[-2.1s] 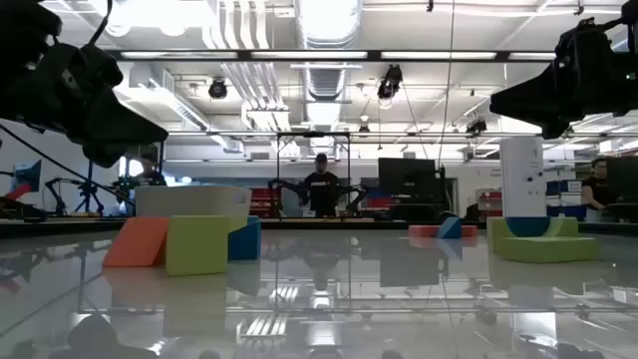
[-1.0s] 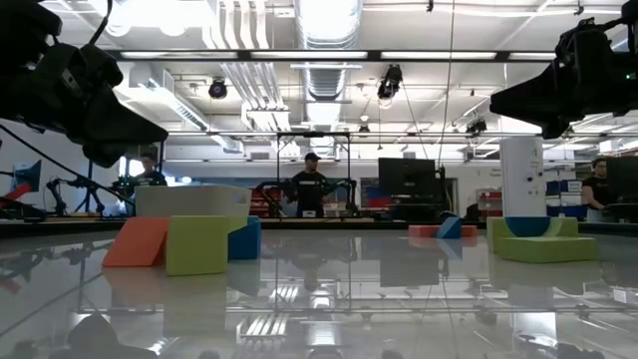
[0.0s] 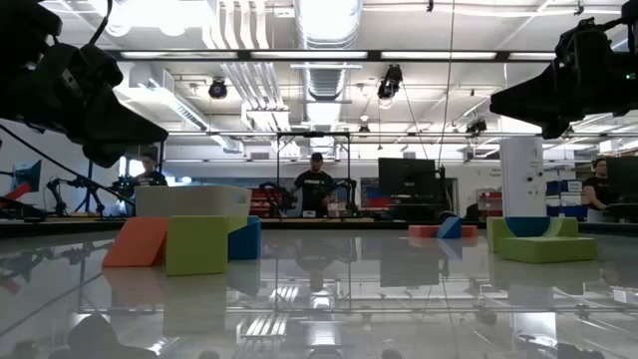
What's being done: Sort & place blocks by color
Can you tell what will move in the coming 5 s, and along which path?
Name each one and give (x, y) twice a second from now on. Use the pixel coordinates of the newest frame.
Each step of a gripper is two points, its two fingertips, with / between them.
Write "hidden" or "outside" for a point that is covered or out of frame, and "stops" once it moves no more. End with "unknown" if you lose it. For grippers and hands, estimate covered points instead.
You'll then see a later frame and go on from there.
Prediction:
robot's left gripper: (163, 149)/(163, 149) (173, 123)/(173, 123) (173, 29)/(173, 29) outside (239, 32)/(239, 32) (259, 100)/(259, 100) (261, 164)/(261, 164) (249, 182)/(250, 181) (243, 198)/(249, 196) (241, 206)/(248, 206) (244, 211)/(250, 212)
robot's right gripper: (484, 131)/(484, 136) (480, 90)/(480, 101) (481, 72)/(481, 89) (478, 8)/(478, 25) outside outside/(470, 1) outside/(470, 4) stops

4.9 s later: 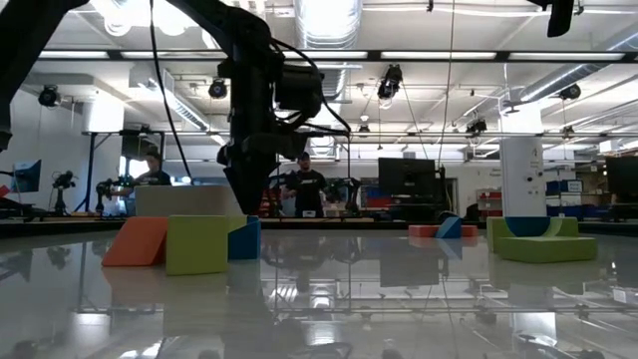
blue cylinder block: (238, 225) (238, 225) (241, 220) (243, 193) (227, 125) (205, 125) hidden hidden hidden hidden hidden
robot's left gripper: (244, 209)/(250, 210) (241, 219)/(247, 220) (240, 226)/(244, 227) (248, 192)/(252, 191) (227, 120)/(226, 117) (208, 136)/(201, 134) (204, 169)/(197, 168) (201, 192)/(195, 191) (201, 199)/(195, 198) (193, 207)/(187, 205) (199, 207)/(193, 206)

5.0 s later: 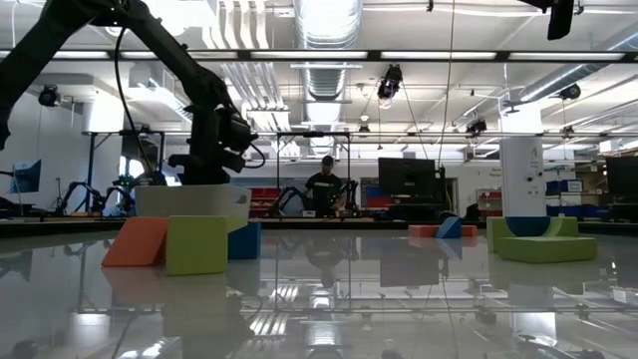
robot's left gripper: (199, 207)/(193, 206) (198, 206)/(191, 205) (212, 153)/(211, 154) (258, 56)/(264, 47) (293, 18)/(300, 1) (306, 2)/outside outside stops
robot's right gripper: (467, 1)/(470, 12) (467, 1)/(470, 12) outside/(466, 9) (443, 17)/(446, 30) (432, 27)/(438, 37) (426, 66)/(433, 73) (432, 116)/(440, 121) (448, 160)/(456, 163) (450, 179)/(463, 183) (446, 194)/(461, 200) (450, 205)/(462, 208)

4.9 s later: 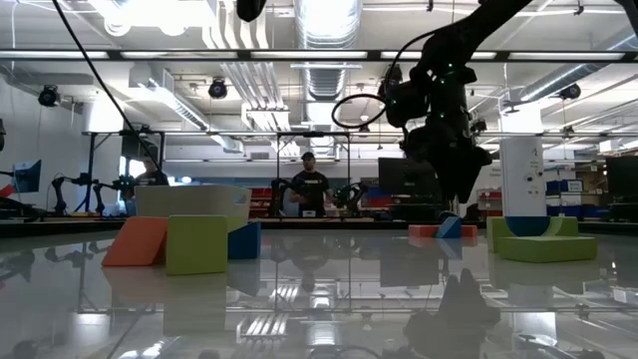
long orange block: (456, 231) (456, 231) (456, 231) (454, 229) (449, 206) (451, 135) (523, 48) (619, 7) hidden hidden hidden
robot's right gripper: (449, 201)/(461, 205) (458, 219)/(469, 221) (465, 237)/(475, 237) (464, 237)/(471, 237) (458, 214)/(465, 215) (450, 135)/(462, 140) (526, 21)/(548, 32) outside outside outside outside

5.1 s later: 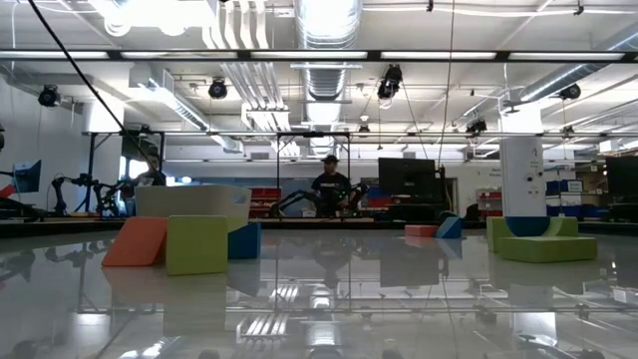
green cylinder block: (221, 229) (221, 229) (221, 229) (221, 229) (221, 229) (221, 229) (221, 229) (221, 229) (230, 189) (215, 73) hidden
robot's left gripper: outside outside (285, 0)/outside (252, 85)/(263, 66) (221, 179)/(234, 174) (220, 202)/(231, 202) (223, 214)/(234, 215) (209, 228)/(217, 229) (225, 200)/(234, 198) (214, 82)/(224, 68) outside
robot's right gripper: outside outside outside outside outside outside outside outside outside (442, 6)/(454, 25) (428, 19)/(440, 36)

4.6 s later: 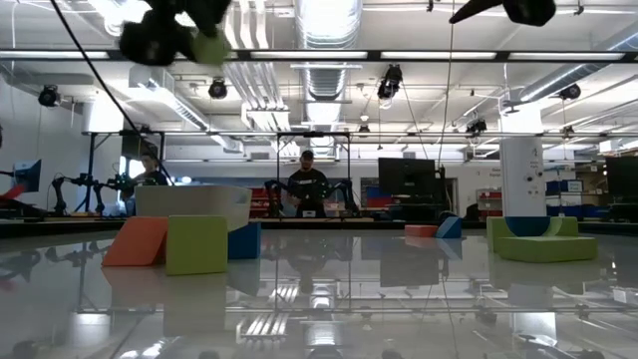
robot's left gripper: (193, 51)/(203, 33) outside outside outside outside outside outside outside outside outside outside
robot's right gripper: (435, 9)/(446, 28) (428, 19)/(439, 36) (429, 19)/(439, 35) (429, 19)/(439, 35) (429, 17)/(440, 34) outside/(424, 14) (347, 4)/(354, 29) (302, 42)/(311, 65) (251, 72)/(263, 93) (242, 153)/(257, 170) (238, 235)/(253, 237)

